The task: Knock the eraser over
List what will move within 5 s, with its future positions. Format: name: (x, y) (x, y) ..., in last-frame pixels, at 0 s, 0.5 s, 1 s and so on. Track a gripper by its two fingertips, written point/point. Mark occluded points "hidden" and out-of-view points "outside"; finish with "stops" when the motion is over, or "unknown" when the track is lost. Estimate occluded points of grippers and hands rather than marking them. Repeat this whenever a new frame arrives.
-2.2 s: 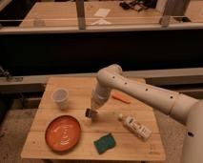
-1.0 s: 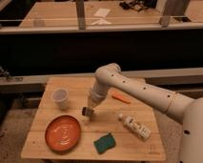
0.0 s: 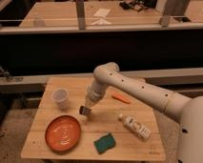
black and grey eraser: (85, 111) (84, 110) (83, 109) (82, 109) (82, 108) (82, 107) (81, 107) (80, 106) (80, 106) (79, 105) (79, 104)
robot's right gripper: (88, 108)/(86, 105) (87, 107)/(85, 105) (86, 106)/(84, 104) (85, 106)/(84, 103) (85, 105)/(83, 102) (85, 104)/(83, 101) (84, 103)/(82, 101) (83, 103)/(82, 100) (83, 102)/(81, 100) (82, 102)/(80, 99) (82, 101)/(80, 98)

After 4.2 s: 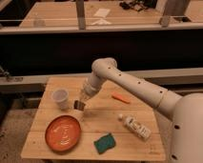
black and grey eraser: (79, 106) (79, 105) (78, 104) (78, 103) (78, 102) (77, 101) (77, 101) (76, 101) (75, 101) stops
robot's right gripper: (82, 102)/(81, 100) (82, 101)/(80, 99) (81, 100)/(80, 98) (81, 100)/(79, 97) (80, 99)/(78, 96) (80, 98)/(78, 95) (79, 97)/(77, 95) (78, 97)/(76, 94) (78, 97)/(76, 94) stops

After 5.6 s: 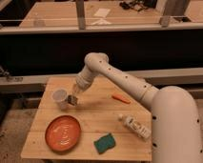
black and grey eraser: (73, 100) (71, 100) (69, 101) (69, 102) (68, 102) (67, 103) (65, 103) (62, 104) (60, 104) (58, 105) (57, 105)
robot's right gripper: (75, 96)/(73, 94) (74, 96)/(72, 94) (72, 97)/(70, 94) (69, 97)/(67, 95) (67, 98)/(65, 96) (65, 98)/(63, 96) (63, 98)/(60, 96) (61, 98)/(59, 97) (59, 99)/(57, 97) (58, 99)/(56, 98) (57, 100)/(55, 98)

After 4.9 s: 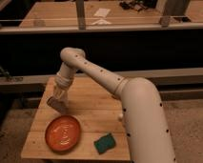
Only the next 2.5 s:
black and grey eraser: (57, 105) (56, 105) (56, 105) (55, 106) (54, 106) (53, 107)
robot's right gripper: (57, 100)/(55, 98) (57, 100)/(54, 98) (56, 101)/(53, 99) (55, 102)/(52, 100) (54, 102)/(52, 101) (54, 103)/(51, 101)

